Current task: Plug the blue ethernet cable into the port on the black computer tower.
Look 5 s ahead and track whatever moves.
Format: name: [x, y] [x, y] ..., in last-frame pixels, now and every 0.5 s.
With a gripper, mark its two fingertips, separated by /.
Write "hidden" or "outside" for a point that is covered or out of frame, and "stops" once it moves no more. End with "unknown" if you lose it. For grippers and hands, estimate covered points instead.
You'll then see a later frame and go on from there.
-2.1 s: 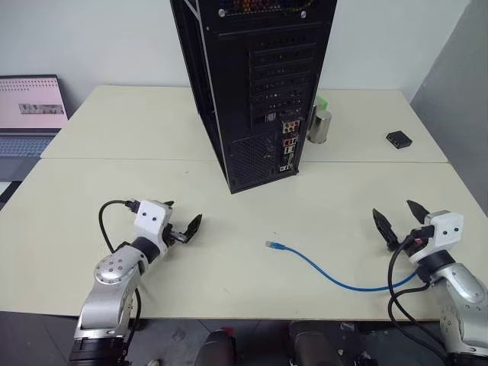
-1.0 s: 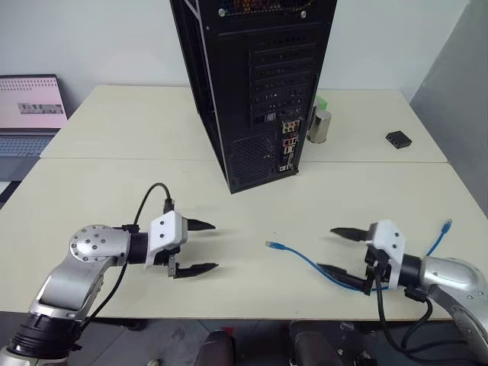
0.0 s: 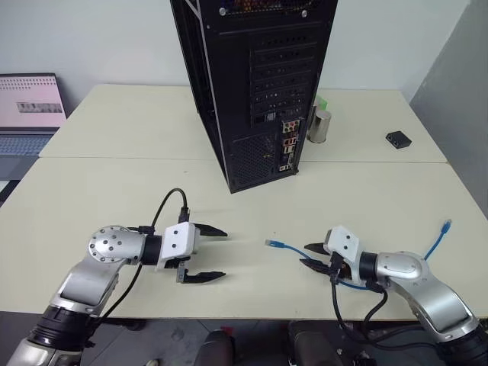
blue ethernet cable: [364, 287] [360, 255] [351, 252] [349, 253] [351, 261] [356, 273] stops
left gripper: [228, 235]/[226, 274] [243, 224]/[244, 260] [253, 219]/[256, 245] [254, 224]/[257, 238] [260, 226]/[261, 236] [272, 226]/[268, 237] [273, 223]/[268, 235] [274, 220]/[268, 233] stops
right gripper: [303, 246]/[299, 259] [294, 234]/[293, 238] [286, 233]/[285, 236] [285, 234]/[284, 238] [285, 229]/[281, 240] [285, 218]/[276, 238] [278, 222]/[273, 234] [271, 226]/[271, 231] [274, 223]/[271, 231] [278, 223]/[273, 232] [278, 226]/[275, 231]

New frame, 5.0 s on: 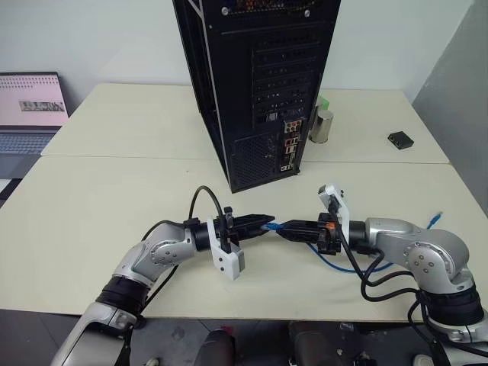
blue ethernet cable: [357, 271] [357, 273] [359, 264] [351, 239] [348, 236] [345, 233] [343, 231] [342, 231] [339, 228] [334, 226] [333, 226]
left gripper: [275, 217]/[270, 230] [271, 215]/[269, 230] [251, 193]/[265, 219] [236, 185]/[271, 204] [237, 184]/[272, 202] [238, 182]/[274, 200] [239, 181]/[275, 198] [240, 181]/[275, 198] [242, 181]/[277, 197] [243, 181]/[279, 197] [234, 177]/[270, 194]
right gripper: [278, 226]/[275, 231] [283, 224]/[280, 229] [298, 200]/[294, 204] [295, 166]/[291, 169] [295, 159]/[291, 163] [294, 153]/[290, 156] [294, 148]/[290, 151] [294, 148]/[289, 151] [290, 145]/[285, 148] [284, 142]/[279, 145] [292, 148]/[281, 155]

